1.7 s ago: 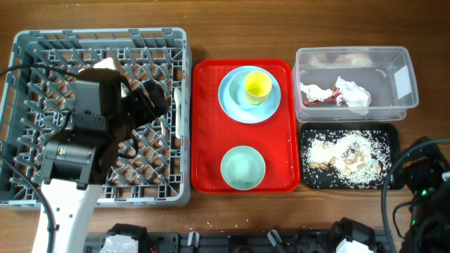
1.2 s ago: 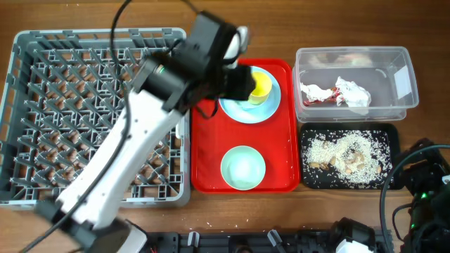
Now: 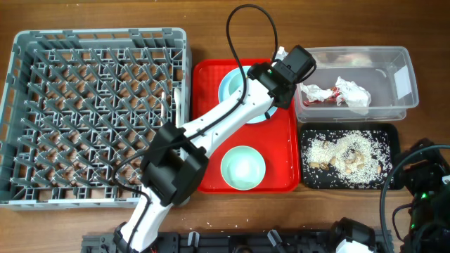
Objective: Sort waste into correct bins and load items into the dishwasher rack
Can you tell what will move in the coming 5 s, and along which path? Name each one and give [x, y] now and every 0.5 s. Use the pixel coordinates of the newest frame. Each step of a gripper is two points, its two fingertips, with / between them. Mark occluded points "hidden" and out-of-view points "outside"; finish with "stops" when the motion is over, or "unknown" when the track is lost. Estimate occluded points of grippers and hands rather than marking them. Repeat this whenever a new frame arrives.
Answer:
yellow cup: hidden hidden [165, 67] [146, 73] [129, 84] [126, 86] [111, 91] [107, 94] stops
robot's left gripper: [272, 90]/[277, 92] [256, 84]/[256, 84] [180, 59]/[180, 59] [143, 63]/[143, 63] [116, 83]/[116, 70] [87, 67]/[89, 61] [110, 84]/[110, 84] [94, 78]/[106, 67] [220, 104]/[229, 104] [249, 171]/[261, 175] [258, 175]/[272, 181]

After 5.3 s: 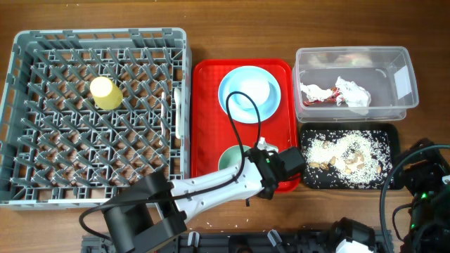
mint green bowl: [240, 167] [212, 98] [190, 71] [171, 66] [163, 63] stops
light blue bowl: [250, 89] [249, 91] [248, 91] [248, 91] [248, 91] [248, 91] [249, 93] [251, 97] [252, 100] hidden [229, 104]
robot's left gripper: [249, 181]/[259, 185] [253, 136]/[253, 136] [172, 31]/[172, 31] [146, 42]/[144, 34] [115, 29]/[126, 2] [261, 84]/[294, 90] [257, 86]/[257, 86] [170, 85]/[170, 85] [223, 87]/[239, 93] [275, 98]/[286, 104] [255, 86]/[255, 86]

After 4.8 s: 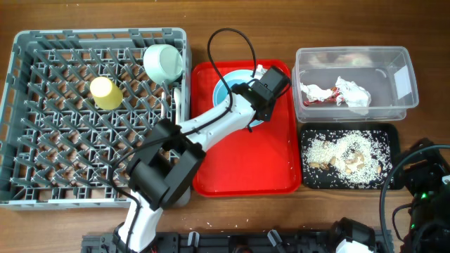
light blue bowl: [250, 100] [197, 111] [157, 124] [167, 138] [164, 142] [164, 142] [163, 141] hidden [154, 150] stops
light blue plate: [243, 99] [242, 100] [241, 100] [241, 100] [241, 100] [241, 100] [241, 100] [241, 100] [241, 100] [241, 109] [243, 115]
robot's left gripper: [257, 104]/[257, 104] [149, 73]/[149, 73] [161, 116]/[161, 116] [167, 127]/[167, 127] [129, 133]/[127, 122] [116, 130]/[117, 114] [124, 134]/[146, 122] [195, 140]/[195, 140] [148, 129]/[156, 124] [237, 117]/[239, 117] [271, 149]/[271, 149]

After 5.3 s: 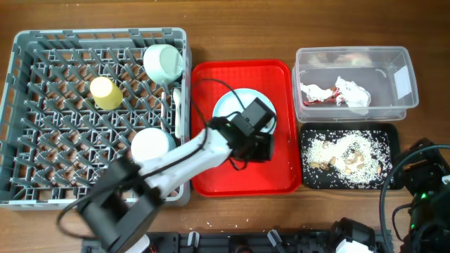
light blue plate: [244, 117] [245, 119] [233, 63] [187, 47] [112, 65] [120, 64] hidden hidden [150, 72] hidden hidden
robot's left gripper: [270, 157]/[270, 157] [212, 119]/[219, 118] [222, 111]/[222, 111] [77, 25]/[77, 25] [91, 46]/[91, 46] [104, 45]/[104, 45] [98, 45]/[98, 45] [96, 30]/[122, 51] [175, 75]/[180, 76] [150, 82]/[155, 80] [82, 73]/[121, 50]

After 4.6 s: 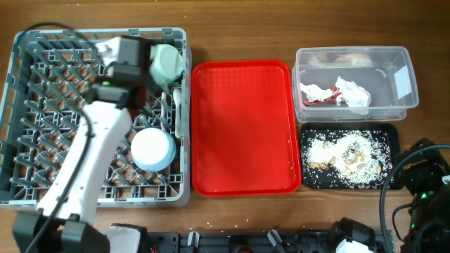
robot's left gripper: [124, 81]/[130, 79] [76, 76]/[117, 53] [78, 77]/[119, 53] [79, 77]/[119, 54] [79, 77]/[119, 54] [79, 77]/[119, 54] [64, 104]/[104, 81] [77, 126]/[112, 126] [116, 138]/[144, 129] stops
robot's right gripper: [425, 140]/outside [425, 140]/outside [425, 140]/outside [369, 106]/[412, 100] [312, 132]/[345, 128] stops

